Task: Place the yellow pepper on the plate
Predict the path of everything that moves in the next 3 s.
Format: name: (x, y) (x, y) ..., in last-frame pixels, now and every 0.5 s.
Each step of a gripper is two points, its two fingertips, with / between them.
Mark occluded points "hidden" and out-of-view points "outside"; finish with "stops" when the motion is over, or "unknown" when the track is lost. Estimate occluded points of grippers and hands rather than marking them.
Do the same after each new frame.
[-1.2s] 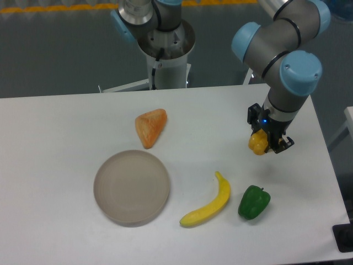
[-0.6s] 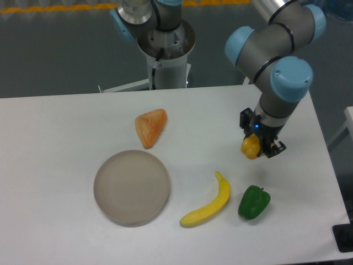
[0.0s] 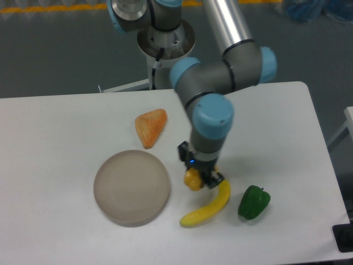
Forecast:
yellow pepper: (197, 176) (148, 185) (132, 187) stops
gripper: (195, 181)/(191, 177) (143, 189)/(140, 185) (140, 196)/(121, 174) (149, 192)/(128, 171) (210, 187)/(185, 167) (253, 176)/(227, 155) (261, 161)/(237, 139)

